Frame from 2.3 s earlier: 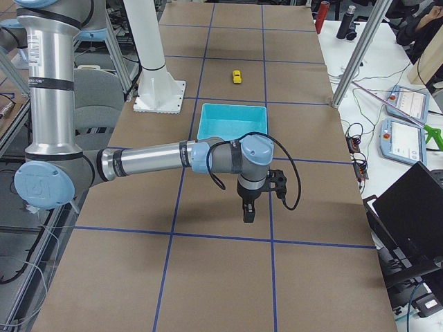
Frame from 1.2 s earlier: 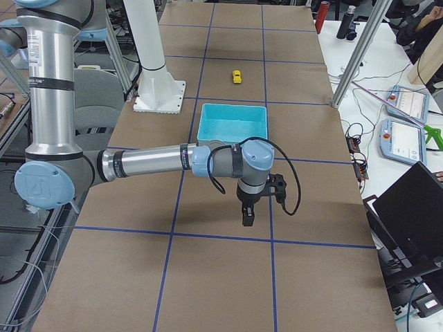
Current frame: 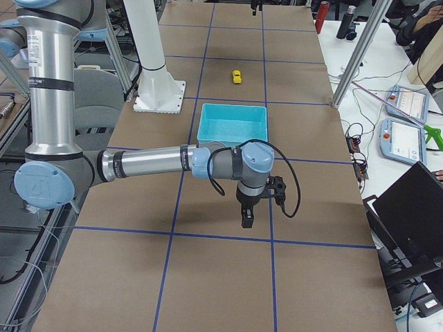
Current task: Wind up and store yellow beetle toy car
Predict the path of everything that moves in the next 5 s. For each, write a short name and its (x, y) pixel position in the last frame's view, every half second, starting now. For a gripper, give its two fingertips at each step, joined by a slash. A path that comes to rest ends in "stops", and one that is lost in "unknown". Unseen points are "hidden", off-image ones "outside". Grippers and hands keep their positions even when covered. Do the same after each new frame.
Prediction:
robot's left gripper: (261, 9)/(256, 13) (260, 31)/(251, 35) (255, 52)/(243, 56) (248, 65)/(234, 68) (245, 70)/(231, 71) (248, 75)/(233, 75) (246, 77)/(232, 78) (245, 78)/(231, 79) (245, 79)/(234, 79) (243, 79)/(236, 79) (249, 72)/(241, 73)
robot's right gripper: (243, 202)/(245, 225) (243, 203)/(244, 226) (243, 204)/(244, 228) (243, 205)/(244, 228) (243, 205)/(244, 229) (242, 205)/(243, 229) (242, 206)/(243, 229) (243, 206)/(244, 230) (250, 202)/(252, 226) (251, 202)/(253, 225) (252, 199)/(254, 223)

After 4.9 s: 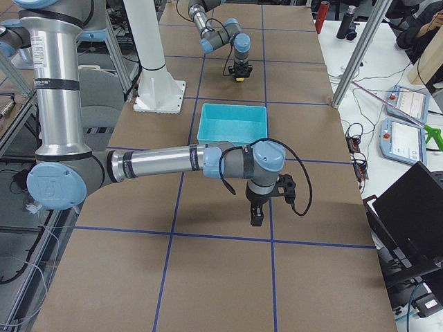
yellow beetle toy car: (239, 75) (244, 67) (249, 59) (252, 54) (252, 55) (251, 56) (251, 56) stops
robot's left gripper: (246, 76)/(238, 76) (254, 61)/(247, 62) (258, 56)/(250, 56) (258, 57)/(250, 57) (258, 58)/(250, 58) (257, 59)/(249, 59) stops

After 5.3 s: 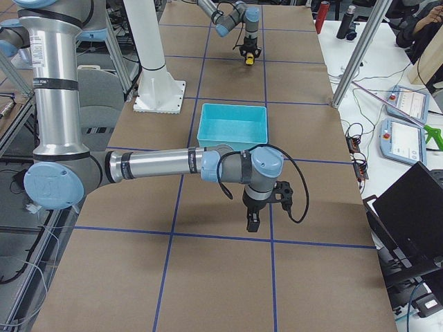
yellow beetle toy car: (249, 59) (249, 57) (249, 55) (249, 53) (248, 51) (248, 49) (248, 47) (248, 45) (248, 44) stops
robot's left gripper: (255, 62)/(247, 61) (254, 61)/(247, 61) (254, 59)/(247, 58) (254, 57)/(247, 56) (253, 55)/(246, 54) (253, 52)/(246, 51) (252, 51)/(246, 50) (253, 49)/(247, 48) (253, 48)/(246, 46) stops
robot's right gripper: (248, 206)/(249, 229) (244, 208)/(245, 232) (244, 209)/(245, 232) stops

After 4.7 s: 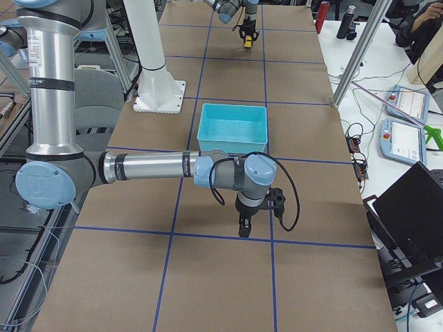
yellow beetle toy car: (248, 41) (248, 41) (242, 59) (235, 80) (228, 96) (223, 106) stops
robot's left gripper: (253, 46)/(246, 45) (252, 45)/(246, 44) (255, 44)/(245, 42) (256, 42)/(244, 40) (258, 38)/(246, 39) (260, 27)/(252, 32) (261, 4)/(260, 11) outside outside outside outside
robot's right gripper: (241, 210)/(241, 234) (241, 210)/(241, 234) (241, 211)/(241, 234) (241, 211)/(241, 234) (241, 211)/(241, 234) (241, 211)/(241, 234) (241, 210)/(242, 234) (243, 208)/(244, 232) (247, 180)/(252, 201) (254, 127)/(267, 141) (239, 91)/(255, 99)

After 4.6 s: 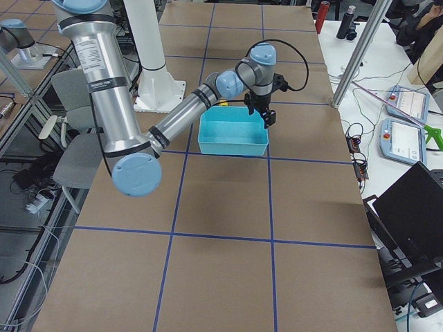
yellow beetle toy car: (223, 106) (223, 106) (223, 106) (223, 106) (223, 106) (223, 106) (224, 106) (225, 106) (228, 92) (234, 76) (237, 84)
robot's right gripper: (252, 118)/(266, 131) (235, 89)/(251, 96) (215, 88)/(231, 91) (207, 94)/(223, 95) (213, 100)/(228, 100) (217, 101)/(232, 101) (218, 105)/(234, 105) (220, 107)/(232, 107) (222, 100)/(230, 100) (231, 71)/(240, 72) (231, 82)/(241, 82)

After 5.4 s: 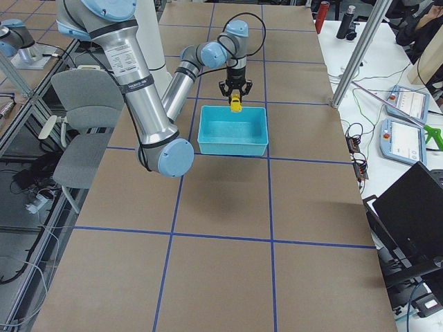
yellow beetle toy car: (235, 104) (239, 119) (242, 135) stops
robot's right gripper: (232, 106)/(241, 105) (238, 129)/(247, 128) (238, 138)/(246, 137) (235, 135)/(248, 133) (241, 117)/(259, 117) (265, 114)/(283, 125) (273, 166)/(284, 186) (261, 199)/(264, 222) (261, 205)/(262, 229) (266, 202)/(267, 225) (264, 200)/(265, 223)

